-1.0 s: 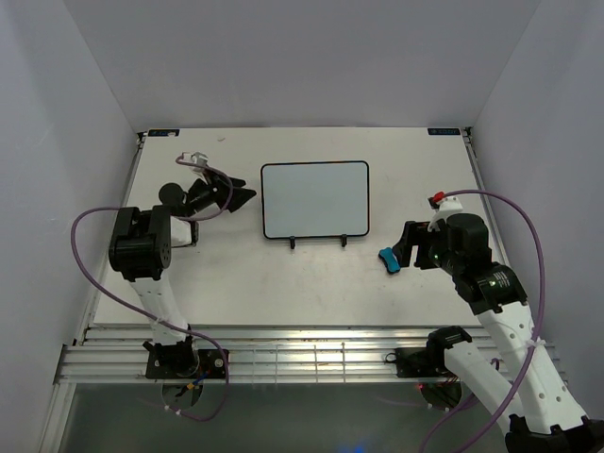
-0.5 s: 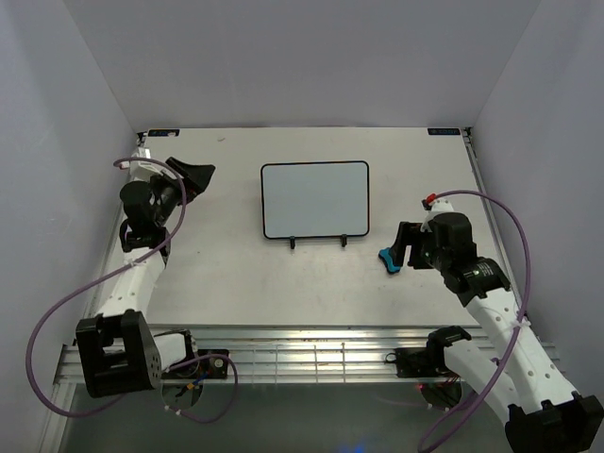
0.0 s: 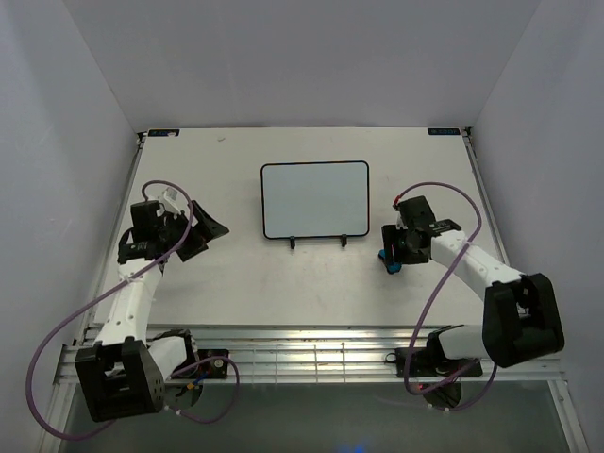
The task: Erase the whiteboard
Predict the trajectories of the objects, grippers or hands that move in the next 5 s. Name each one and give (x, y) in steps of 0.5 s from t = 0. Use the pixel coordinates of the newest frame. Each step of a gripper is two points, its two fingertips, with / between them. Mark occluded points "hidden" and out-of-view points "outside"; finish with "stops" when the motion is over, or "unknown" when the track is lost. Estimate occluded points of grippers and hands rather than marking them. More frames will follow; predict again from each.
blue bone-shaped eraser: (390, 260) (390, 260) (351, 242) hidden hidden hidden hidden (417, 252) (413, 254) stops
robot's left gripper: (206, 244)/(226, 229) (205, 242)/(226, 230) (206, 242)/(228, 230) (204, 242)/(225, 230) (203, 242)/(225, 230) (203, 242)/(225, 229) (203, 242)/(225, 229) (193, 240)/(216, 226) (188, 240)/(212, 226) (175, 223)/(203, 212) (136, 217)/(176, 211)
robot's right gripper: (387, 262)/(407, 261) (383, 260)/(396, 258) (357, 249)/(364, 246) (287, 199)/(294, 195) (281, 198)/(286, 193) (285, 205)/(291, 201) (311, 221)/(317, 217) (414, 245)/(421, 245) (403, 253)/(419, 252) (407, 218)/(440, 219) (442, 224)/(482, 226)

